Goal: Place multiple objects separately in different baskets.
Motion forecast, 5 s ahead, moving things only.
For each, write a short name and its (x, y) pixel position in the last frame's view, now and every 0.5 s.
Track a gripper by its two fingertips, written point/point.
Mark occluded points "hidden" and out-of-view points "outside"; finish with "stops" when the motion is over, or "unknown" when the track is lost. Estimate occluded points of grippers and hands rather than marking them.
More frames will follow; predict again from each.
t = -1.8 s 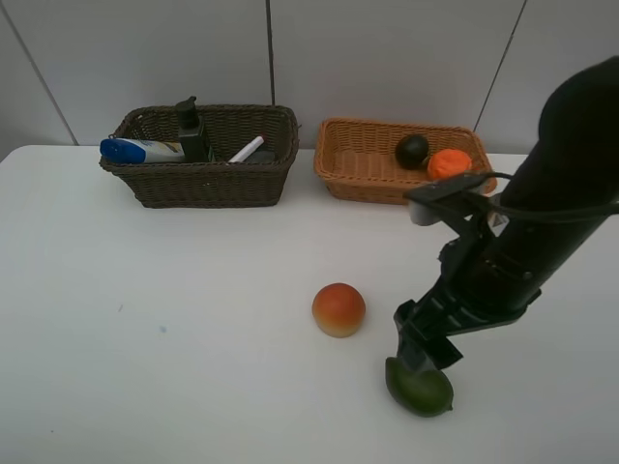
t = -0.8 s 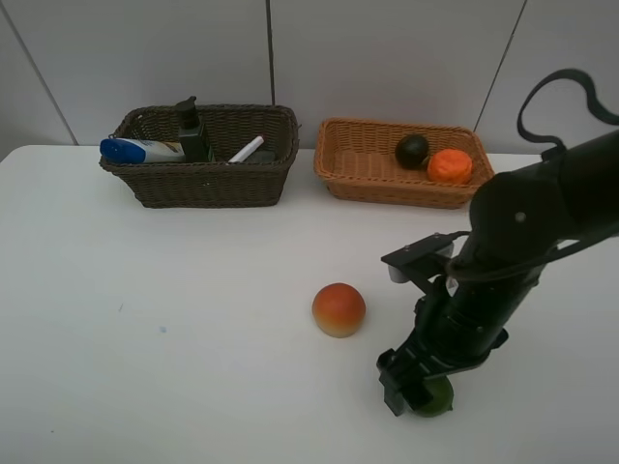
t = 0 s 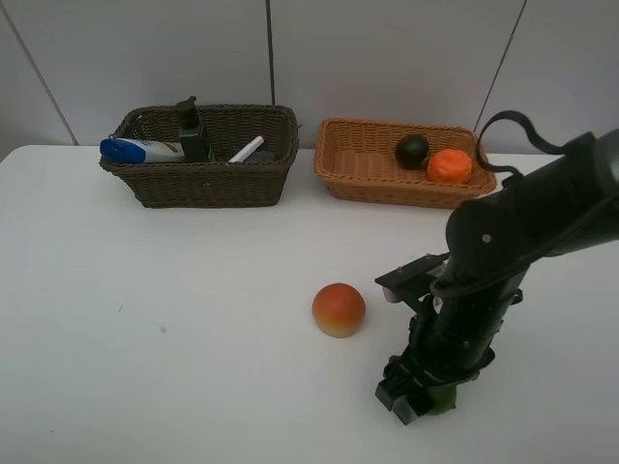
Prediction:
green lime: (423, 386) (428, 388) (425, 289) (433, 156) (437, 133) (448, 142) stops
round golden-brown bun: (339, 309) (339, 309) (339, 309) (339, 309) (339, 309) (339, 309) (339, 309) (339, 309) (339, 309) (339, 309) (344, 287)
black robot gripper: (405, 422)/(455, 365) (413, 426)/(450, 369) (396, 323)/(449, 280) (405, 170)/(463, 156) (417, 137)/(466, 134) (418, 134)/(474, 139) (393, 174)/(456, 174) (337, 279)/(404, 253) (296, 320)/(364, 277) (311, 335)/(363, 291) (323, 319)/(366, 277)

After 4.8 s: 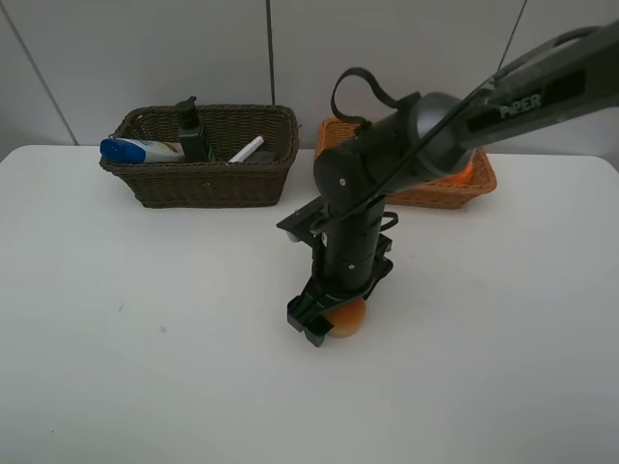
round golden-brown bun: (339, 309) (356, 240) (373, 170) (400, 137) (385, 160) (387, 167) stops
black robot gripper: (317, 345)/(360, 299) (334, 265)/(378, 231) (351, 184)/(396, 164) (379, 140)/(425, 136) (394, 136)/(449, 140) (510, 105)/(579, 114) (612, 150)/(617, 162) outside outside outside outside

